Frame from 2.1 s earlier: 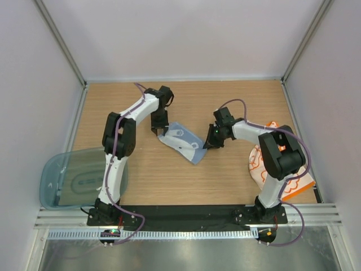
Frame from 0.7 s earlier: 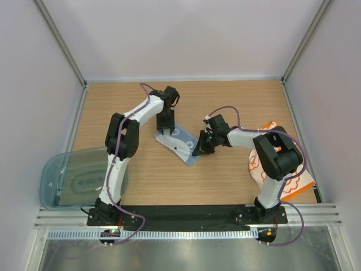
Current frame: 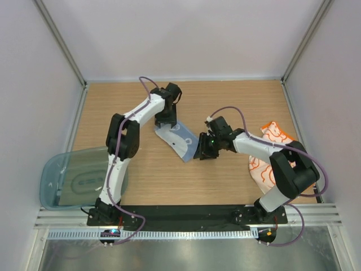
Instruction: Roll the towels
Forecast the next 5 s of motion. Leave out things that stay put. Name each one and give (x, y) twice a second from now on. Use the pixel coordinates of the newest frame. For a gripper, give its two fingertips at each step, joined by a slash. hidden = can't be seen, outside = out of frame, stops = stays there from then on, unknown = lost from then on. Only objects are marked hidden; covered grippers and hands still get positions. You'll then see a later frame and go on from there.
blue patterned towel: (179, 140) (179, 139) (179, 139) (179, 139) (179, 139) (179, 139) (184, 143) (191, 156) stops
robot's left gripper: (162, 127)/(172, 127) (167, 121)/(179, 122) (153, 118)/(172, 119) (137, 114)/(160, 115) (134, 117)/(157, 118) (133, 117)/(156, 118) (139, 120)/(160, 122) (164, 150)/(178, 153) (169, 167)/(181, 169) (172, 167)/(183, 171) (184, 169)/(194, 173)
robot's right gripper: (194, 157)/(200, 158) (194, 135)/(203, 137) (199, 138)/(209, 140) (202, 129)/(216, 133) (205, 139)/(216, 144) (198, 143)/(204, 146) (203, 149)/(204, 149) (207, 169)/(208, 169) (206, 169)/(218, 172) (205, 169)/(214, 170) (205, 172)/(214, 173)

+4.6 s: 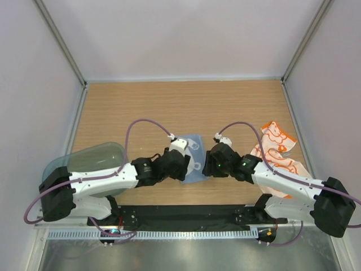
blue patterned towel: (192, 158) (192, 158) (193, 158) (195, 157) (193, 158) (193, 158) (193, 158) (193, 158) (190, 159) (187, 161) (185, 160)
robot's left gripper: (176, 166)/(187, 170) (184, 169)/(194, 174) (184, 169)/(193, 173) (187, 167)/(195, 170) (178, 163)/(190, 167) (164, 154)/(178, 158) (143, 154)/(160, 155) (136, 152)/(153, 150) (136, 153)/(153, 150) (140, 153)/(156, 150) (148, 157)/(162, 155)
robot's right gripper: (203, 171)/(213, 172) (204, 172)/(213, 172) (206, 172)/(209, 172) (211, 172)/(221, 173) (210, 168)/(223, 169) (188, 183)/(199, 176) (180, 183)/(192, 172) (191, 182)/(205, 172) (187, 183)/(193, 178) (178, 183)/(180, 182) (183, 184)/(196, 176)

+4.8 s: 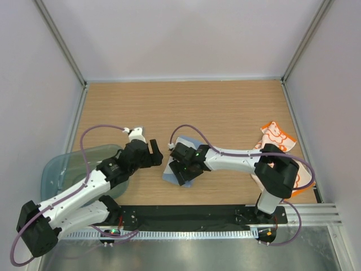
blue patterned towel: (185, 161) (184, 156) (183, 150) (184, 144) (184, 142) (185, 141) (189, 138) (192, 135) (191, 133) (193, 133) (193, 137)
robot's left gripper: (147, 157)/(162, 155) (149, 163)/(162, 162) (150, 166)/(163, 165) (152, 166)/(165, 166) (159, 155)/(172, 155) (163, 153)/(176, 154) (178, 155)/(189, 158) (190, 150)/(201, 153) (197, 152)/(208, 157) (203, 149)/(205, 150) (202, 155)/(202, 155)
robot's right gripper: (180, 184)/(191, 177) (183, 168)/(195, 164) (183, 154)/(195, 153) (192, 134)/(206, 133) (199, 156)/(211, 160) (194, 157)/(200, 160) (203, 154)/(203, 154) (210, 144)/(210, 144) (211, 134)/(212, 134) (212, 134)/(212, 134) (216, 136)/(216, 136)

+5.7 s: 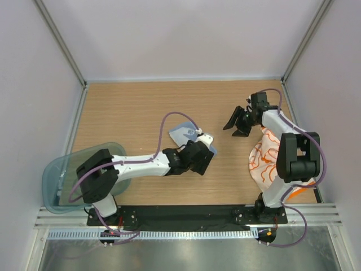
blue patterned towel: (192, 141) (192, 142) (194, 143) (196, 142) (195, 140) (195, 141) (196, 142) (197, 143) (199, 145) stops
robot's left gripper: (193, 158)/(205, 166) (196, 155)/(207, 166) (201, 161)/(201, 161) (206, 156)/(206, 156) (207, 150)/(208, 149) (207, 152)/(208, 151) (208, 151)/(209, 151) (205, 156)/(208, 151) (197, 162)/(202, 158) (200, 158)/(209, 160) (199, 159)/(209, 162)
robot's right gripper: (224, 129)/(233, 135) (225, 134)/(233, 140) (224, 137)/(232, 143) (224, 134)/(232, 140) (211, 142)/(221, 147) (210, 146)/(219, 151) (211, 147)/(216, 150) (215, 150)/(216, 150) stops

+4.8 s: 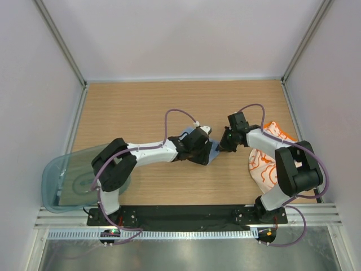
robot's left gripper: (199, 159)/(208, 162) (205, 158)/(214, 163) (210, 163)/(210, 163) (211, 161)/(211, 161) (209, 160)/(210, 160) (204, 155)/(204, 155) (201, 152)/(201, 152) (201, 155)/(201, 155) (201, 156)/(202, 156) (190, 156)/(199, 158) (199, 153)/(209, 161)
robot's right gripper: (217, 150)/(218, 150) (217, 150)/(218, 150) (216, 149)/(219, 150) (212, 143)/(226, 148) (214, 150)/(219, 152) (221, 145)/(233, 149) (224, 132)/(232, 135) (207, 142)/(208, 142) (209, 147)/(209, 147) stops

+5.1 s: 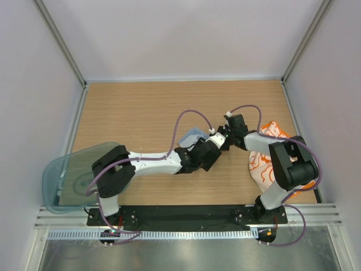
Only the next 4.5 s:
blue patterned towel: (199, 145) (199, 145) (200, 144) (200, 145) (201, 148) (195, 146) (192, 149) (188, 149) (186, 150) (185, 152)
robot's left gripper: (200, 153)/(210, 161) (203, 155)/(213, 165) (204, 157)/(205, 158) (205, 159)/(206, 160) (205, 161)/(206, 161) (201, 154)/(202, 154) (198, 157)/(199, 156) stops
robot's right gripper: (208, 147)/(208, 147) (208, 147)/(208, 147) (206, 147)/(207, 147) (210, 142)/(215, 144) (227, 126)/(236, 130) (216, 140)/(226, 144) (203, 146)/(213, 150) (201, 146)/(211, 150) (195, 145)/(201, 148) (198, 148)/(198, 148)

